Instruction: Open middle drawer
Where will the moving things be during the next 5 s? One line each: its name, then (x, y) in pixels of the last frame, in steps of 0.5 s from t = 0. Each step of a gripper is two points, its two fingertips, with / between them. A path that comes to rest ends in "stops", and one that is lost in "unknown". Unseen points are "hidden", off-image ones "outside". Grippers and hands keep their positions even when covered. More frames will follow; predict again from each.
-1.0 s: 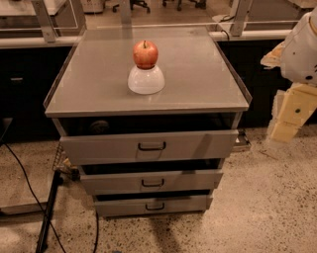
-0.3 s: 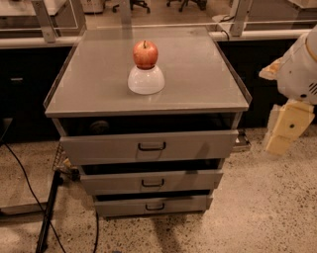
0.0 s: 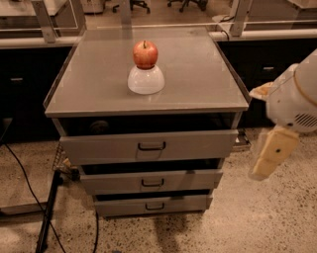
robot gripper: (250, 94)/(256, 178) (222, 131)/(221, 209) (214, 140)/(212, 217) (212, 152)/(211, 225) (203, 174)/(201, 241) (196, 189)/(193, 251) (196, 187)/(191, 251) (192, 185)/(187, 246) (188, 179)/(181, 236) (183, 171)/(174, 223) (179, 168)/(171, 218)

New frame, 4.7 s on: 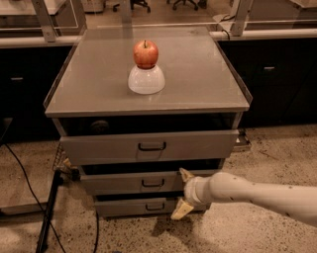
grey drawer with black handle: (152, 180) (152, 180) (152, 180) (152, 180) (152, 180) (152, 180) (152, 181) (152, 182) (152, 186) (152, 188) (152, 189)
robot gripper: (180, 168)/(172, 218) (178, 168)/(170, 218) (178, 166)/(171, 215) (180, 163)/(173, 209) (179, 161)/(173, 205) (178, 161)/(172, 204) (178, 161)/(173, 205) (179, 163)/(175, 207) (181, 168)/(179, 212) (183, 173)/(184, 217) (184, 176)/(187, 220)

